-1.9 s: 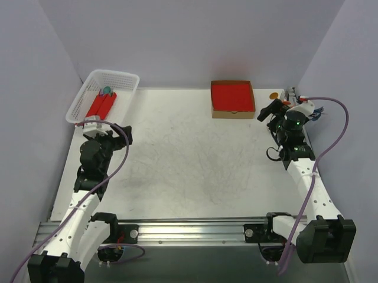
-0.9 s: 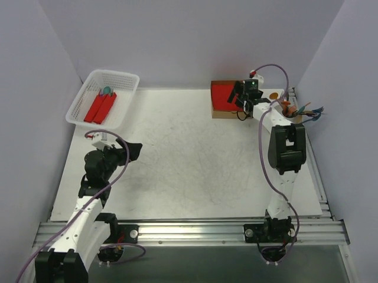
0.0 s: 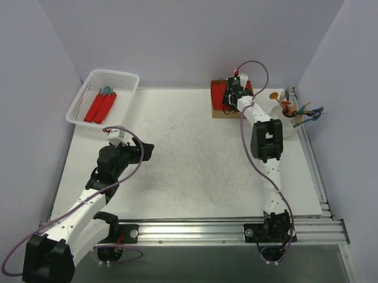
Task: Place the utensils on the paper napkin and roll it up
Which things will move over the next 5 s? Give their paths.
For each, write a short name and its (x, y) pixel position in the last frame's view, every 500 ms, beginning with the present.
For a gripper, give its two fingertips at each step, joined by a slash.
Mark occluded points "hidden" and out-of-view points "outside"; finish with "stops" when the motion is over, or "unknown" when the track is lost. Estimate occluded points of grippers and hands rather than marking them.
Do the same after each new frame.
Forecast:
red paper napkin: (232, 97) (232, 97) (232, 97) (231, 97) (228, 98) (214, 117) (202, 150) (199, 163) (199, 163) (199, 162) (197, 160)
robot's left gripper: (138, 147)/(153, 145) (138, 146)/(153, 144) (139, 146)/(154, 145) (140, 147)/(155, 145) (141, 146)/(156, 145) (143, 146)/(158, 145) (142, 144)/(158, 143) (157, 148)/(173, 149) (178, 152)/(178, 152) (175, 160)/(175, 160) (170, 161)/(170, 161)
robot's right gripper: (227, 104)/(236, 106) (229, 105)/(235, 106) (231, 106)/(233, 106) (230, 102)/(232, 103) (231, 89)/(232, 89) (222, 110)/(224, 110) (201, 160)/(208, 158) (207, 153)/(211, 153) (219, 164)/(220, 165) (223, 162)/(225, 162) (221, 156)/(223, 156)

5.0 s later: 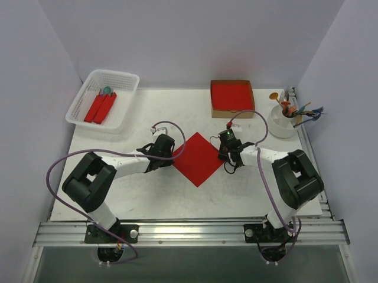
orange plastic spoon: (285, 110) (285, 110) hidden hidden hidden hidden hidden hidden hidden (294, 104) (285, 102)
robot's left gripper: (170, 161)/(170, 161) (166, 147)/(172, 147) (156, 150)/(165, 150) (158, 149)/(167, 149) (158, 149)/(167, 149) (158, 149)/(167, 150) (158, 150)/(167, 150) (159, 150)/(168, 151) (159, 150)/(169, 151) (173, 141)/(186, 144) (219, 106)/(230, 116)
robot's right gripper: (221, 156)/(223, 156) (242, 128)/(248, 130) (275, 103)/(281, 112) (287, 98)/(290, 108) (288, 100)/(290, 109) (286, 101)/(287, 107) (287, 100)/(288, 105) (292, 97)/(292, 100) (294, 94)/(295, 96) (302, 84)/(302, 86) (290, 87)/(291, 89)

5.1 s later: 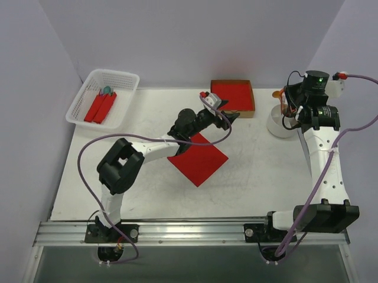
orange plastic spoon: (282, 101) (258, 104) (245, 113) (228, 125) (210, 138) (196, 149) (195, 154) (197, 155) stops
robot's left gripper: (229, 102)/(239, 114) (243, 110)/(252, 125) (246, 108)/(252, 119) (245, 117)/(245, 117) (223, 124)/(223, 124) (198, 150)/(198, 150) (198, 154)/(198, 154) (200, 153)/(200, 153) (198, 155)/(199, 155) (196, 155)/(198, 155) (194, 154)/(198, 154)
robot's right gripper: (286, 87)/(287, 90) (263, 91)/(264, 94) (248, 101)/(249, 103) (246, 94)/(253, 110) (254, 98)/(265, 112) (242, 119)/(255, 128) (233, 130)/(243, 136) (227, 134)/(236, 138) (226, 136)/(235, 140) (226, 137)/(235, 141) (229, 136)/(238, 140)

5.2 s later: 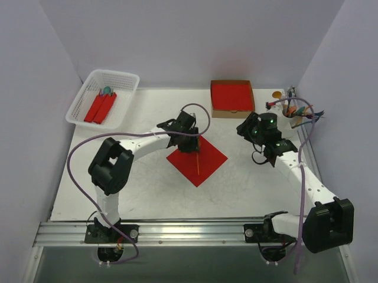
robot's left gripper: (191, 152)/(199, 151) (172, 146)/(189, 146) (167, 156)/(182, 159) (171, 155)/(186, 159) (172, 155)/(188, 159) (174, 155)/(189, 159) stops
robot's right gripper: (238, 128)/(246, 132) (274, 108)/(283, 114) (289, 107)/(304, 115) (288, 107)/(301, 112) (288, 106)/(298, 109) (289, 106)/(295, 109) (290, 106)/(296, 109) (293, 103)/(298, 105) (292, 103)/(298, 105) (293, 105)/(297, 107) (293, 105)/(295, 106)

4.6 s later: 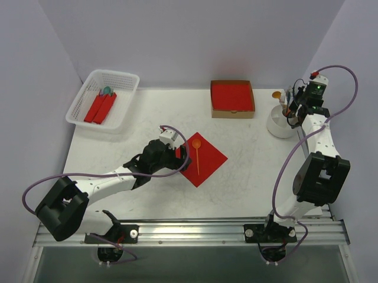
orange plastic fork: (289, 113) (289, 112) (291, 108) (282, 104) (255, 103) (213, 137) (193, 160) (189, 165) (192, 151) (195, 148) (195, 155)
robot's left gripper: (176, 155)/(191, 160) (176, 155)/(191, 160) (176, 155)/(191, 160) (181, 151)/(195, 159) (182, 151)/(195, 162) (181, 150)/(193, 165) (184, 154)/(195, 170) (191, 164)/(192, 166) (193, 159)/(193, 159) (199, 150)/(199, 150) (195, 159)/(195, 159)
robot's right gripper: (293, 105)/(295, 106) (292, 105)/(294, 106) (296, 98)/(298, 99) (299, 91)/(301, 93) (273, 91)/(274, 92) (215, 128)/(216, 128) (199, 151)/(200, 151) (196, 153)/(198, 154) (207, 140)/(218, 142) (224, 140)/(234, 143) (228, 142)/(238, 145)

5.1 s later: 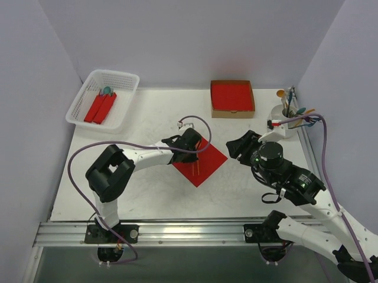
orange plastic fork: (194, 156) (195, 154) (197, 154) (199, 153) stops
robot's left gripper: (193, 159)/(193, 159) (194, 155)/(194, 155) (195, 155)/(195, 155) (196, 154)/(197, 154) (201, 152)/(201, 152) (200, 156)/(201, 156) (199, 156)/(202, 156) (197, 146)/(200, 146) (179, 149)/(195, 153) (174, 147)/(190, 154) (175, 145)/(190, 153)
robot's right gripper: (228, 143)/(238, 146) (231, 142)/(241, 146) (232, 143)/(241, 147) (232, 143)/(241, 147) (232, 143)/(242, 146) (234, 143)/(244, 146) (235, 142)/(245, 146) (275, 126)/(283, 133) (302, 121)/(308, 131) (311, 116)/(314, 125) (306, 111)/(308, 119)

